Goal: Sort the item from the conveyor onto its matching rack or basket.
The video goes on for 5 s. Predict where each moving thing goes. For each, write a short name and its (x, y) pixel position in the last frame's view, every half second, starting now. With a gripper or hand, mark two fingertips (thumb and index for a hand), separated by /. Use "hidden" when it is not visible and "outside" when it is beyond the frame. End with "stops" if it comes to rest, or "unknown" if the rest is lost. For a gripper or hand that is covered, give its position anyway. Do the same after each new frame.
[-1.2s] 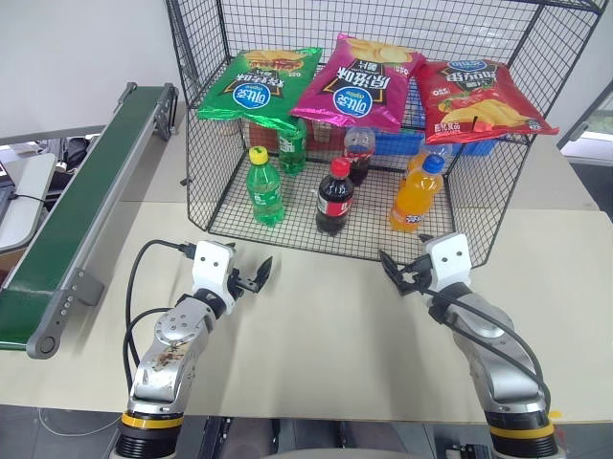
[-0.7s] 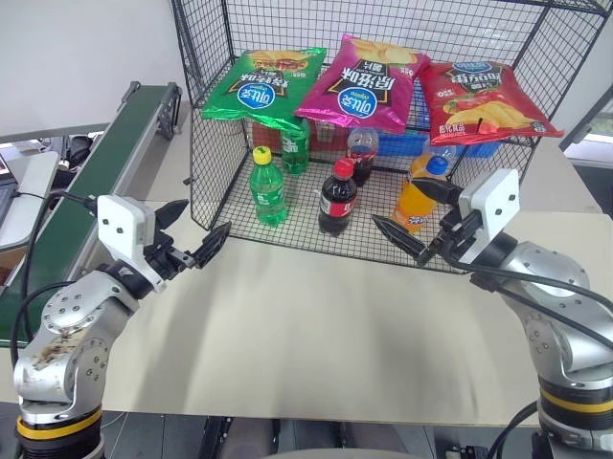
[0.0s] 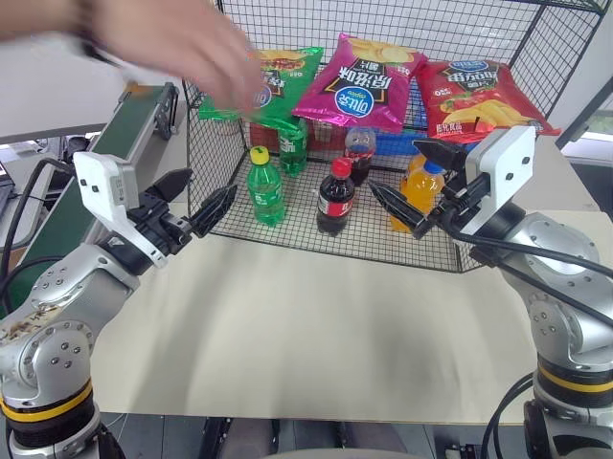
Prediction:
cola bottle with red cap: (335, 198) (254, 148) (154, 85) (93, 60) (95, 92) (79, 122) (54, 159) (26, 200) (3, 241) (21, 227) (144, 196)
left gripper: (193, 169)/(238, 185) (182, 175)/(227, 188) (165, 184)/(211, 194) (129, 194)/(178, 200) (67, 205)/(122, 205) (26, 215)/(66, 211) (0, 221)/(24, 217) (0, 221)/(26, 220) (0, 225)/(29, 241) (19, 218)/(51, 234) (140, 200)/(176, 217)
right gripper: (368, 181)/(412, 142) (355, 180)/(397, 139) (340, 182)/(378, 137) (319, 188)/(351, 141) (290, 200)/(313, 151) (267, 198)/(284, 143) (248, 193)/(259, 131) (243, 183)/(254, 120) (242, 182)/(253, 119) (249, 185)/(260, 124) (288, 209)/(308, 160)
human hand: (238, 113)/(259, 100) (220, 115)/(240, 107) (128, 57)/(143, 50) (73, 23)/(84, 16) outside outside outside outside outside outside outside

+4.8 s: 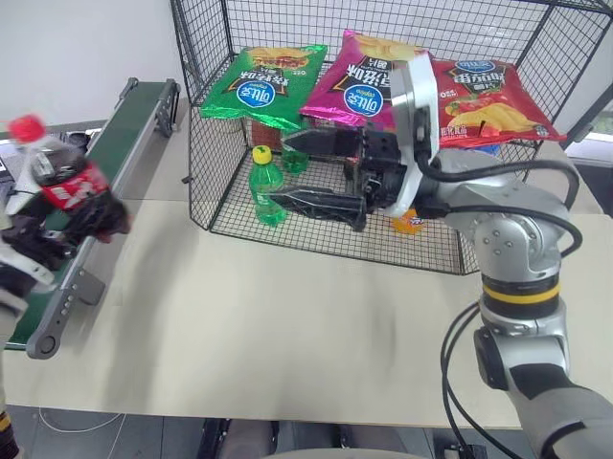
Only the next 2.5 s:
cola bottle with red cap: (74, 183) (249, 216) (338, 182) (350, 190) (346, 190) (343, 193)
left gripper: (77, 194)/(113, 206) (236, 209)/(270, 235) (321, 179)/(353, 201) (332, 192)/(362, 208) (294, 183)/(329, 210) (256, 177)/(287, 210)
right gripper: (268, 195)/(282, 141) (319, 230)/(347, 188) (350, 219)/(390, 194) (351, 228)/(394, 207) (363, 225)/(406, 202) (379, 223)/(421, 197)

